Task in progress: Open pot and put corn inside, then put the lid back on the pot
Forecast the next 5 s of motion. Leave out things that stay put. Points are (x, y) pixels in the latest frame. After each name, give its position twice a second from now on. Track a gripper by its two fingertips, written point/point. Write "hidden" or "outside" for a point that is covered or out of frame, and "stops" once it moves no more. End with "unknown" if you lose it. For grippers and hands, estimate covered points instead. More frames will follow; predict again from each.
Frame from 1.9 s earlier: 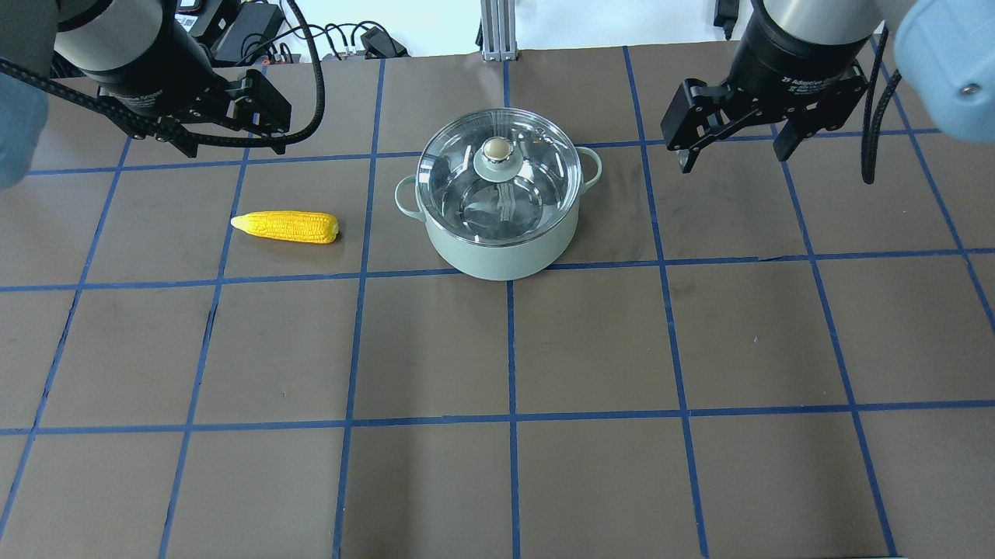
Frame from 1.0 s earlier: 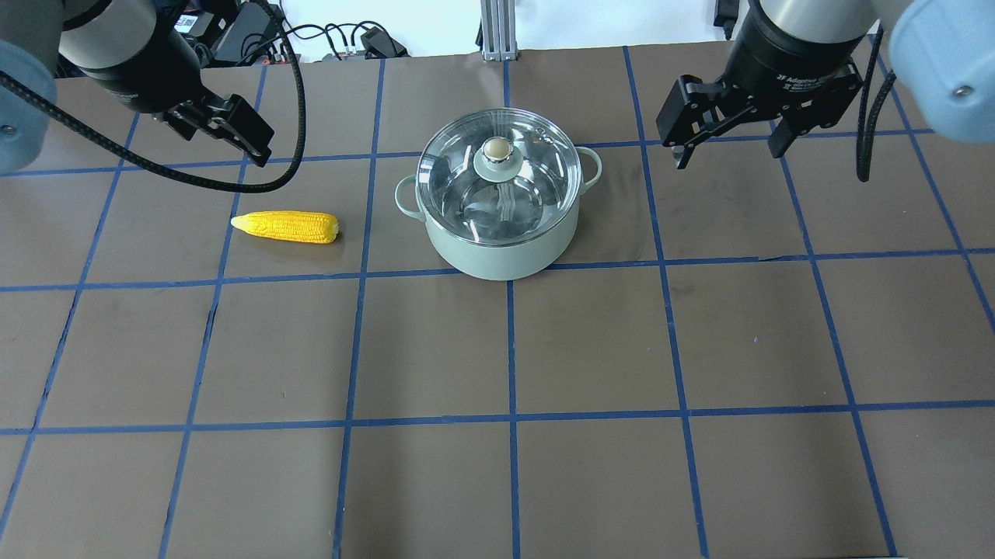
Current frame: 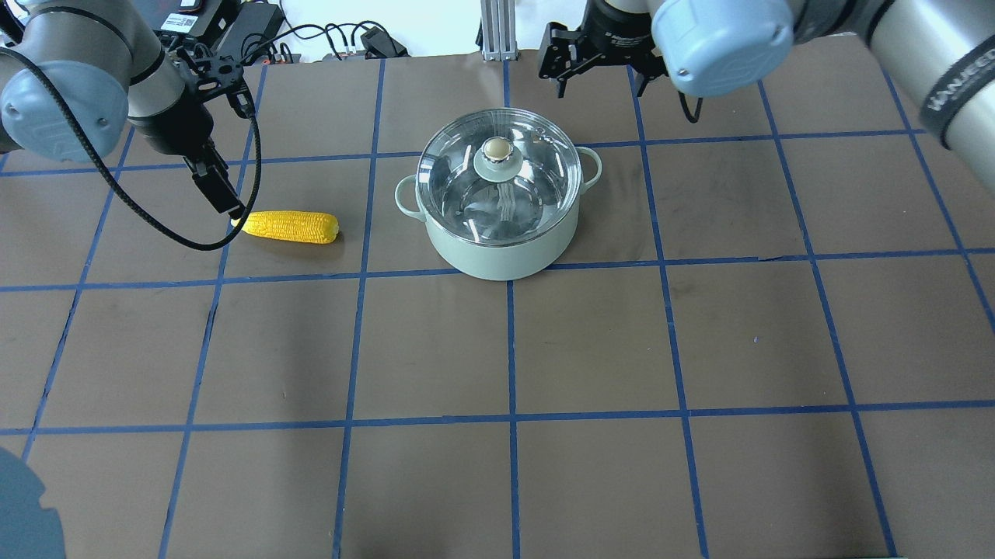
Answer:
yellow corn cob: (288, 227) (288, 227) (288, 227) (288, 227) (288, 227) (288, 227) (286, 225) (284, 187) (304, 152) (397, 138) (455, 141)
glass pot lid: (499, 175) (499, 175) (499, 175) (499, 175) (499, 175) (499, 175) (498, 168) (572, 163) (643, 165) (683, 188) (702, 199)
robot's left gripper: (223, 173)/(242, 214) (237, 177)/(244, 220) (255, 182)/(251, 225) (266, 189)/(257, 231) (275, 200)/(264, 242) (278, 206)/(269, 246) (275, 217)/(270, 239) (246, 191)/(242, 211) (290, 141)/(291, 159) (385, 130)/(390, 149) (451, 134)/(457, 153)
robot's right gripper: (567, 90)/(639, 89) (486, 119)/(551, 123) (479, 138)/(540, 142) (476, 147)/(534, 150) (476, 151)/(528, 153) (484, 153)/(518, 155) (483, 142)/(516, 143) (519, 126)/(557, 126) (634, 132)/(679, 129) (672, 161)/(718, 155) (680, 163)/(726, 156)

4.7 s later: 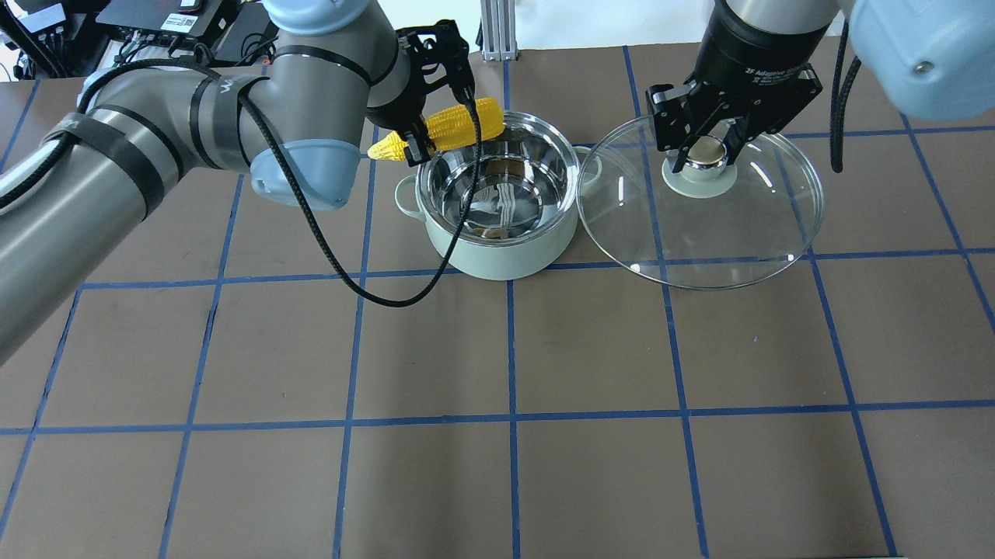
yellow corn cob: (441, 132) (467, 150) (493, 168) (496, 180) stops
glass pot lid: (701, 199) (702, 199) (703, 199) (703, 199) (701, 190) (677, 162) (626, 154) (565, 161) (505, 169) (491, 173) (493, 176)
robot's left gripper: (423, 130)/(430, 149) (468, 144)/(473, 163) (478, 163)/(483, 180) (475, 161)/(485, 189) (461, 130)/(485, 182) (397, 111)/(439, 156) (269, 106)/(326, 131) (234, 127)/(302, 129) (222, 144)/(292, 145) stops
robot's right gripper: (676, 163)/(722, 156) (680, 163)/(726, 155) (681, 163)/(726, 155) (681, 162)/(726, 155) (678, 159)/(724, 151) (669, 130)/(714, 123) (570, 111)/(610, 107) (499, 125)/(535, 121) (475, 141)/(509, 137) (474, 154)/(507, 150) (476, 157)/(508, 153)

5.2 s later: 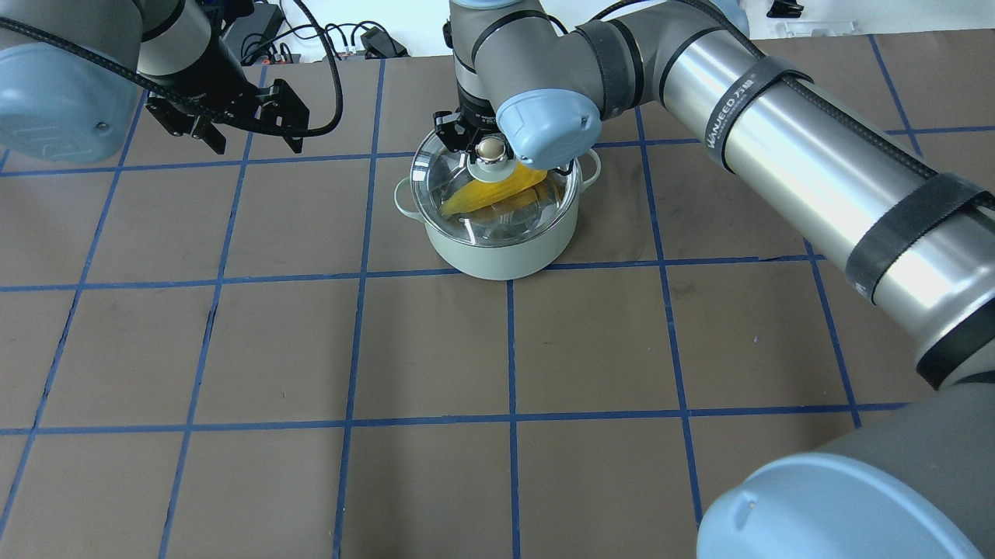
robot's right gripper: (478, 157)/(510, 153) (482, 157)/(514, 153) (483, 152)/(515, 147) (482, 153)/(514, 149) (483, 156)/(515, 151) (482, 157)/(516, 152) (482, 138)/(544, 130) (565, 131)/(638, 126) (655, 156)/(740, 153) (671, 181)/(759, 177) (675, 179)/(764, 174)

